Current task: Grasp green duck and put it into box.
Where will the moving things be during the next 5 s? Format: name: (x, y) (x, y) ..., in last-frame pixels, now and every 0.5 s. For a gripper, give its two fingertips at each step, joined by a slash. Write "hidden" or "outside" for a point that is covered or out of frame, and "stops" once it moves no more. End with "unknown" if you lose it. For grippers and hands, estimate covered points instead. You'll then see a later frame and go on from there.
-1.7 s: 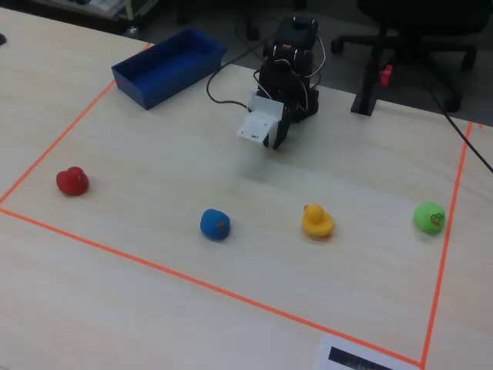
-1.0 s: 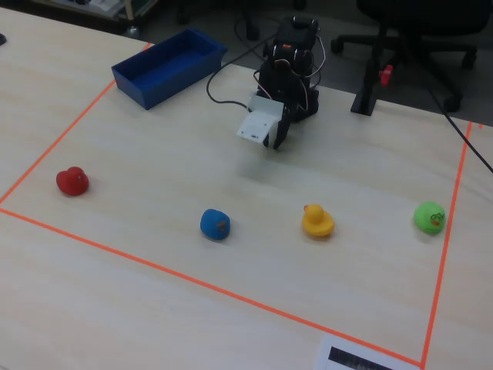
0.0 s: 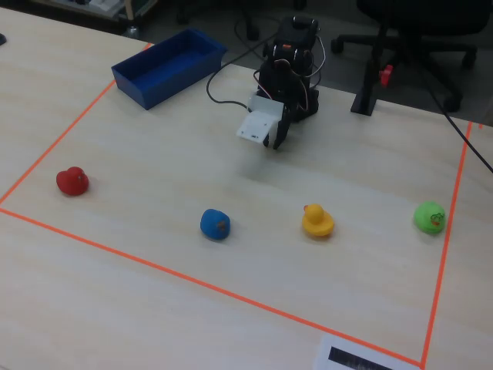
green duck: (429, 218) (429, 218) (429, 218) (429, 218) (429, 218) (429, 218) (429, 218) (429, 218) (430, 219) (427, 221) (411, 215)
gripper: (268, 148)/(271, 149) (268, 148)/(271, 149) (268, 148)/(270, 149) (274, 142)/(274, 142) (310, 138)/(321, 137) (403, 143)/(429, 130) (433, 174)/(464, 159) (416, 209)/(448, 199) (421, 224)/(454, 215) (418, 227)/(450, 221) (413, 226)/(424, 224)

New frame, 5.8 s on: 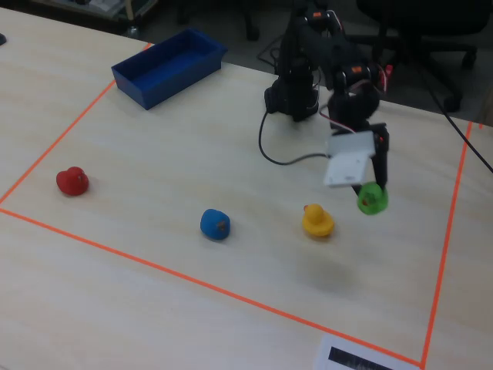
green duck: (372, 198) (212, 125) (130, 47) (151, 21) (169, 33) (163, 44) (163, 54) (175, 60) (182, 60) stops
gripper: (363, 203)/(370, 203) (208, 131)/(211, 132) (106, 34)/(103, 34) (162, 13)/(159, 14) (177, 38)/(173, 40) (164, 46)/(160, 47) (171, 59)/(167, 61) (170, 59)/(157, 69) (125, 47)/(125, 47) (226, 105)/(227, 105) (257, 150)/(257, 150)

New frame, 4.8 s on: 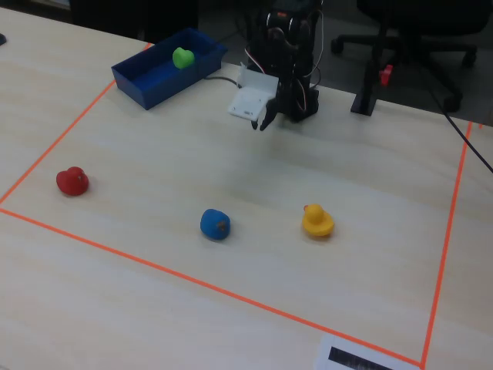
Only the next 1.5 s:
gripper: (256, 132)/(256, 132) (261, 157)/(261, 157) (266, 151)/(266, 151) (268, 147)/(268, 147)

